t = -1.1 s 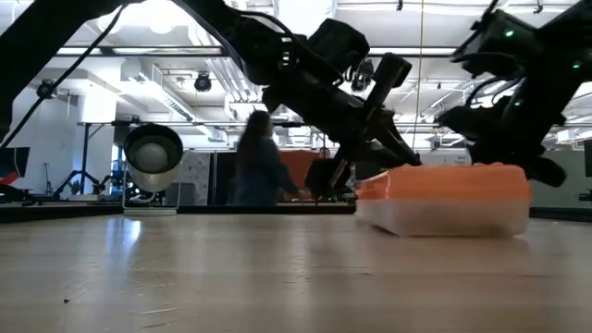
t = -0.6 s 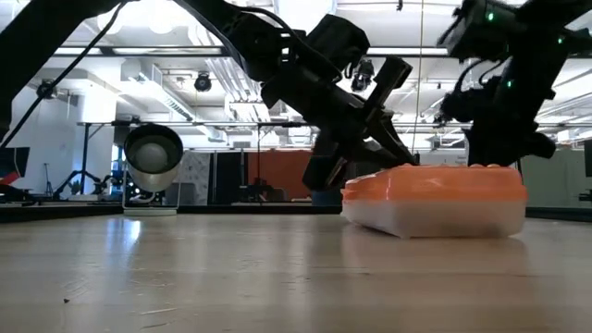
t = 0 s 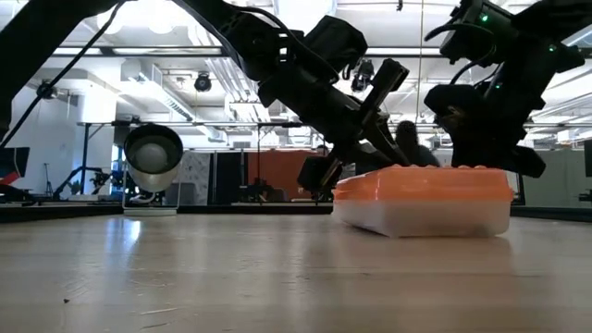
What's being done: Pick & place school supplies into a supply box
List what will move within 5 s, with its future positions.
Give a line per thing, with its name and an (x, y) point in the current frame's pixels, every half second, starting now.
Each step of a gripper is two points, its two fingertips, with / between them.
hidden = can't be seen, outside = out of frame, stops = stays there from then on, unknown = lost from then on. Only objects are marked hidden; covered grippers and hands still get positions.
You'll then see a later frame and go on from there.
translucent supply box with orange lid: (424, 202) (417, 201) (396, 201) (369, 201) (346, 201) (323, 201) stops
robot's left gripper: (411, 182)/(411, 182) (405, 188)/(405, 188) (384, 191)/(384, 191) (337, 121)/(337, 121) (282, 104)/(282, 104) (274, 85)/(274, 85) (265, 66)/(265, 66) (228, 7)/(228, 7) (176, 45)/(176, 45) (160, 82)/(160, 82) (150, 72)/(150, 72)
robot's right gripper: (453, 195)/(455, 197) (452, 173)/(454, 174) (482, 191)/(484, 192) (456, 197)/(457, 198) (410, 207)/(411, 208) (409, 153)/(410, 154) (445, 75)/(446, 77) (452, 20)/(451, 23) (475, 60)/(474, 63) (476, 109)/(475, 112) (471, 106)/(470, 108)

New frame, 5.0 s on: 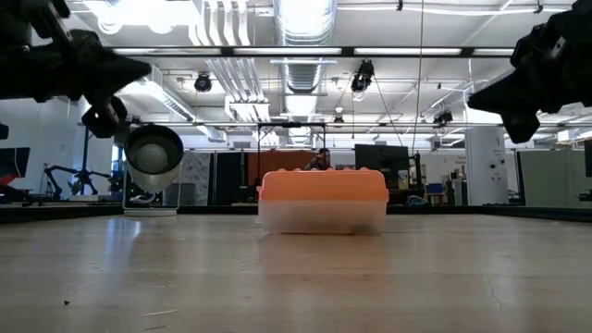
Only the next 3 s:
robot's left gripper: (150, 72)/(150, 72) (158, 75)/(158, 75) (162, 86)/(162, 86) stops
robot's right gripper: (471, 106)/(470, 108) (457, 81)/(456, 84) (457, 81)/(456, 83) (457, 85)/(456, 87) stops

